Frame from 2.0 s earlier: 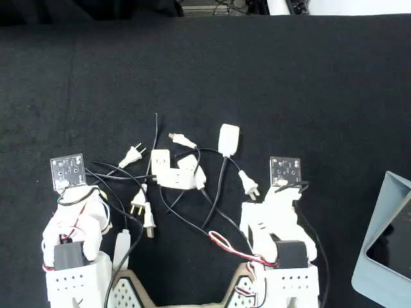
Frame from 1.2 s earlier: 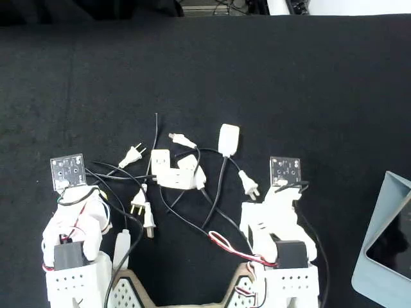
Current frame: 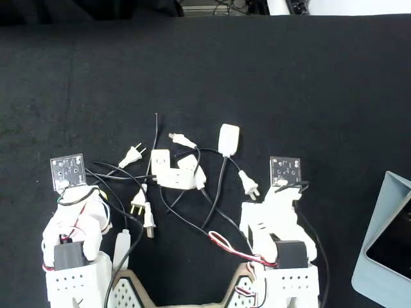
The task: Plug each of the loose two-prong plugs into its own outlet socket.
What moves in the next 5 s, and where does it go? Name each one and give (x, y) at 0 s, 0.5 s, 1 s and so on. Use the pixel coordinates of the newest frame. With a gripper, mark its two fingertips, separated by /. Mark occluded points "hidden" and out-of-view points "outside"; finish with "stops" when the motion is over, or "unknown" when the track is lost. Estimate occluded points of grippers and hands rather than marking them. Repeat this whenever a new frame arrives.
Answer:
white two-prong plug with black cord: (249, 185) (249, 185) (249, 185) (249, 185) (249, 185) (249, 186) (249, 190) (241, 176) (232, 158) (208, 161) (173, 178)
white outlet socket with black cord: (229, 140) (229, 140) (229, 140) (229, 140) (229, 140) (228, 140) (228, 140) (224, 138) (219, 136) stops
left gripper: (98, 194)/(103, 194) (99, 196)/(103, 196) (99, 197)/(104, 197) (100, 199)/(104, 199) (100, 199)/(104, 199) (100, 199)/(104, 199) (100, 199)/(104, 199) (88, 175)/(92, 174) (74, 144)/(78, 144) (93, 130)/(97, 130) (135, 126)/(139, 127)
right gripper: (263, 207)/(268, 207) (255, 191)/(264, 190) (247, 176)/(260, 174) (240, 160)/(256, 157) (241, 173)/(258, 170) (243, 184)/(259, 180) (244, 188)/(256, 184) (237, 177)/(247, 172) (228, 162)/(238, 156) (201, 165)/(211, 156) (162, 179)/(172, 167)

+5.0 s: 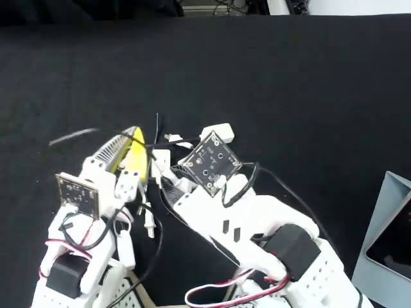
white two-prong plug with black cord: (173, 178) (173, 177) (173, 177) (184, 181) (224, 146) (235, 141) (245, 137) (249, 135) stops
white outlet socket with black cord: (126, 250) (126, 250) (126, 250) (126, 250) (126, 250) (126, 250) (126, 250) (126, 250) (125, 250) (117, 242) (110, 201)
left gripper: (135, 126)/(139, 127) (156, 138)/(159, 139) (159, 145)/(162, 146) (167, 150)/(170, 151) (106, 152)/(110, 152) (108, 174)/(121, 178) (111, 196)/(131, 204) (98, 221)/(130, 234) (105, 239)/(134, 250) (107, 235)/(128, 245) (103, 195)/(121, 203)
right gripper: (162, 179)/(172, 167) (162, 179)/(172, 167) (162, 180)/(173, 167) (174, 183)/(182, 173) (216, 146)/(231, 142) (227, 142)/(242, 140) (238, 138)/(252, 137) (243, 136)/(256, 135) stops

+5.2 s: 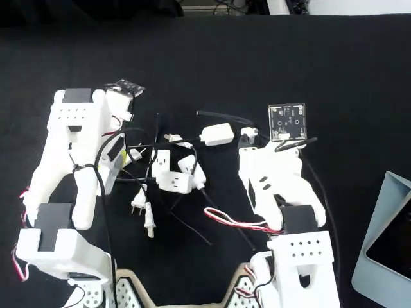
white outlet socket with black cord: (109, 178) (110, 179) (114, 183) (129, 197) (131, 199) (133, 201) (128, 203) (130, 210) (126, 204) (119, 191) (113, 182)
white outlet socket with black cord: (174, 182) (173, 184) (173, 184) (173, 185) (173, 188) stops
white two-prong plug with black cord: (139, 200) (139, 200) (140, 200) (142, 200) (146, 202) (150, 203) stops
white two-prong plug with black cord: (149, 220) (149, 220) (150, 220) (153, 220) (158, 221) (163, 222) stops
left gripper: (101, 173)/(119, 180) (99, 165)/(119, 174) (87, 157)/(105, 163) (126, 181)/(147, 188) (128, 188)/(146, 196) (130, 194)/(146, 203) (120, 198)/(137, 206) (119, 203)/(136, 212) (116, 199)/(133, 208) (111, 188)/(130, 197) (102, 175)/(122, 183)

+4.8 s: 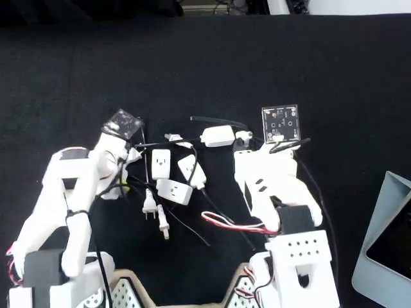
white outlet socket with black cord: (114, 184) (112, 181) (112, 181) (123, 189) (124, 189) (130, 191) (133, 196) (133, 196) (147, 202) (146, 210) (146, 213)
white two-prong plug with black cord: (150, 203) (150, 203) (150, 203) (150, 203) (150, 203) (150, 203) (150, 203) (150, 203) (163, 217) (161, 213) (159, 210)
white two-prong plug with black cord: (163, 222) (163, 222) (163, 222) (163, 222) (163, 222) (163, 222) (163, 222) (163, 222) (166, 222) (171, 225) (174, 227)
left gripper: (108, 182)/(128, 190) (94, 166)/(113, 173) (83, 162)/(104, 169) (99, 168)/(119, 175) (91, 169)/(110, 176) (107, 170)/(128, 178) (132, 181)/(154, 192) (109, 180)/(129, 189) (132, 184)/(152, 194) (124, 195)/(143, 205) (122, 199)/(140, 208)

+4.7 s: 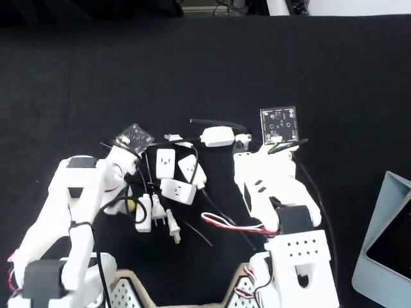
white outlet socket with black cord: (144, 213) (147, 213) (151, 214) (160, 218) (161, 223) (154, 225) (146, 223) (128, 206) (130, 206) (130, 207) (122, 200)
left gripper: (116, 200)/(134, 210) (127, 198)/(144, 207) (138, 195)/(154, 204) (153, 199)/(171, 209) (156, 208)/(174, 217) (149, 214)/(166, 225) (139, 214)/(156, 226) (122, 198)/(141, 208) (109, 180)/(130, 189) (113, 189)/(134, 199) (111, 190)/(132, 200)

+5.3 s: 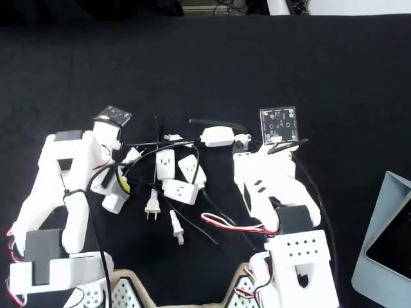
white two-prong plug with black cord: (243, 140) (243, 140) (243, 140) (243, 140) (243, 140) (210, 151) hidden hidden hidden hidden hidden
white outlet socket with black cord: (116, 196) (109, 191) (109, 191) (109, 191) (130, 186) stops
white two-prong plug with black cord: (177, 228) (177, 228) (177, 228) (175, 227) (168, 229) stops
white two-prong plug with black cord: (132, 156) (132, 156) (132, 156) (132, 156) hidden (137, 149) stops
left gripper: (108, 188)/(127, 197) (95, 176)/(116, 182) (100, 185)/(121, 194) (102, 186)/(121, 196) (125, 184)/(146, 196) (86, 167)/(105, 172) (58, 165)/(76, 169) (37, 174)/(55, 178) (21, 180)/(37, 186) stops
right gripper: (237, 142)/(251, 141) (237, 142)/(251, 141) (237, 142)/(251, 141) (237, 142)/(251, 141) (237, 142)/(251, 141) (205, 155)/(218, 150) (175, 166)/(185, 158) (145, 175)/(154, 166) (121, 182)/(128, 173) (124, 191)/(130, 181) (120, 187)/(126, 176)

